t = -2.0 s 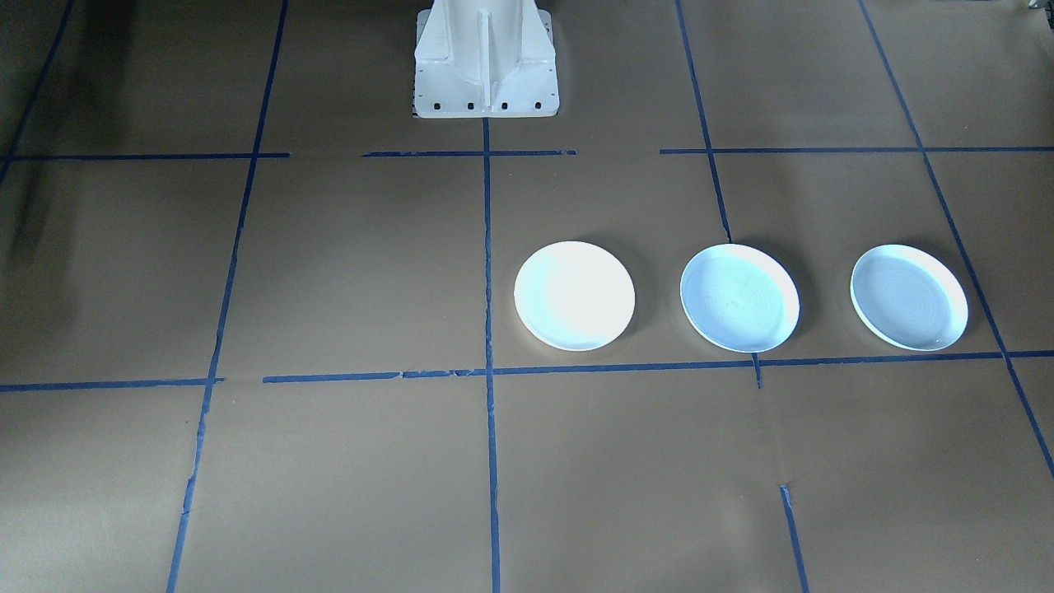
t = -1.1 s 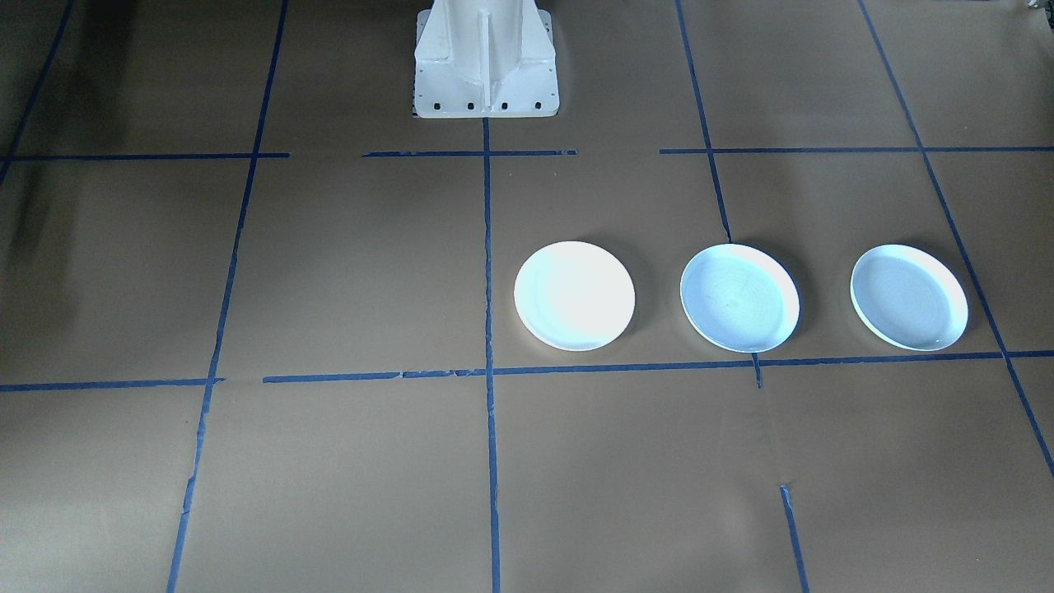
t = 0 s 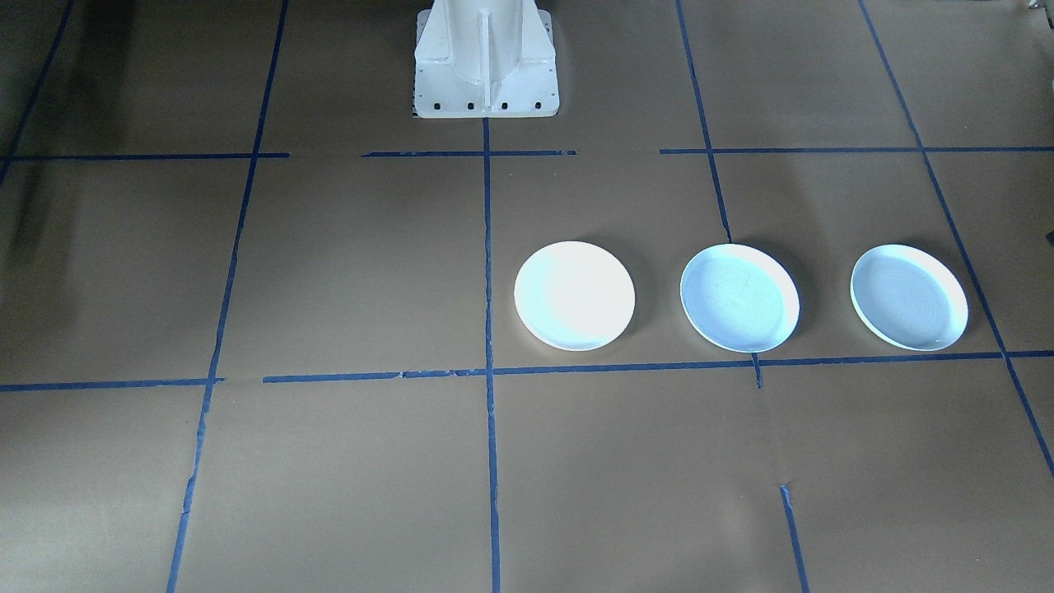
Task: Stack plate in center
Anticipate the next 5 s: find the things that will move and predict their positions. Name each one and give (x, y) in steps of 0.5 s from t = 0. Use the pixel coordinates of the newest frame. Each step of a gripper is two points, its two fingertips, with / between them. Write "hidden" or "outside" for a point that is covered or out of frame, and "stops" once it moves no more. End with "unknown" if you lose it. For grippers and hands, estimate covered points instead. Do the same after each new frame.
light blue plate: (909, 298) (909, 298) (909, 298) (912, 295) (917, 289) (923, 283) (930, 284) (938, 285) (865, 285) (778, 285) (742, 285)
robot gripper: (1047, 237)/(1052, 249) (1006, 262)/(1013, 271) (964, 286)/(973, 294) (946, 296)/(955, 302) (958, 286)/(965, 292) (969, 278)/(974, 283) (975, 277)/(980, 283) (981, 275)/(986, 282) (909, 275)/(914, 281) (825, 275)/(830, 280) (790, 275)/(795, 280)

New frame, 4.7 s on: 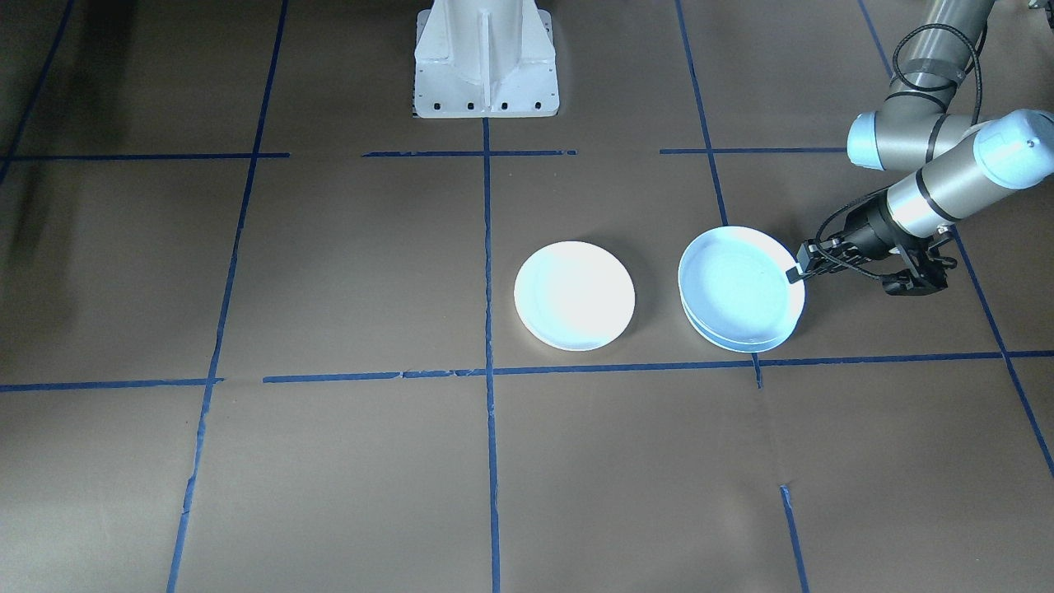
robot gripper: (789, 275)/(794, 280) (790, 274)/(795, 279) (792, 274)/(797, 279) (791, 276)/(796, 280) (785, 275)/(791, 281) (775, 273)/(784, 280) (766, 270)/(777, 278) (681, 283)/(692, 288) (645, 280)/(655, 285) (616, 274)/(627, 279) (607, 275)/(616, 279)

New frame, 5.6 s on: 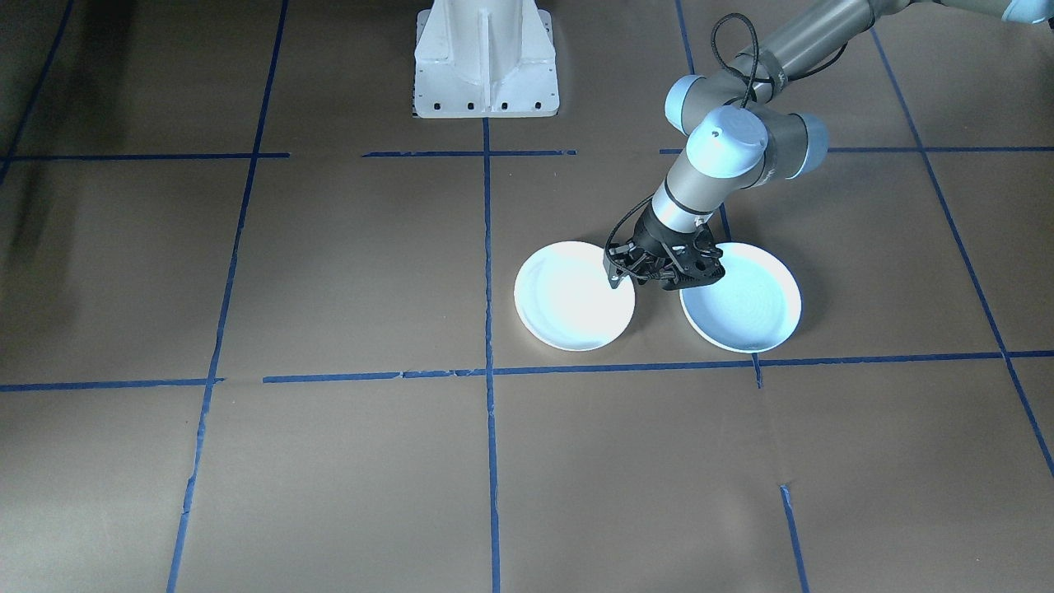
white plate: (575, 296) (608, 306) (642, 315) (682, 322) (761, 318) (764, 308) (768, 298) (764, 294) (758, 293) stops
robot gripper: (613, 282)/(619, 285) (652, 289)/(658, 293) (691, 297)/(697, 301) (736, 303)/(741, 308) (812, 301)/(817, 306) (815, 292)/(820, 297) (819, 283)/(824, 288) (814, 280)/(819, 285) stops

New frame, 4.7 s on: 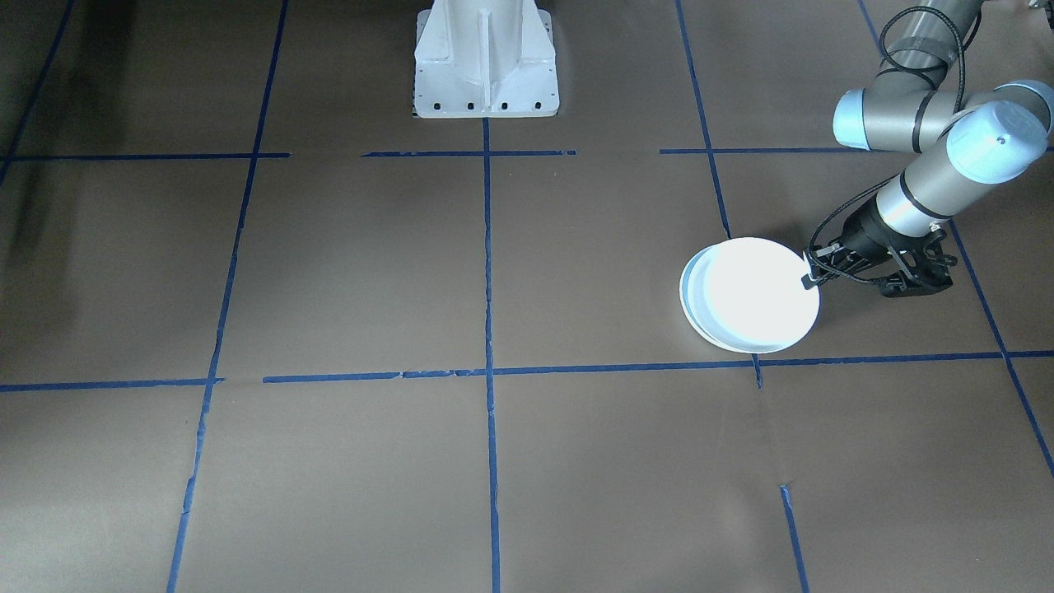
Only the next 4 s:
robot gripper: (804, 282)/(809, 287) (815, 282)/(821, 288) (827, 283)/(834, 289) (837, 283)/(845, 290) outside outside outside outside outside

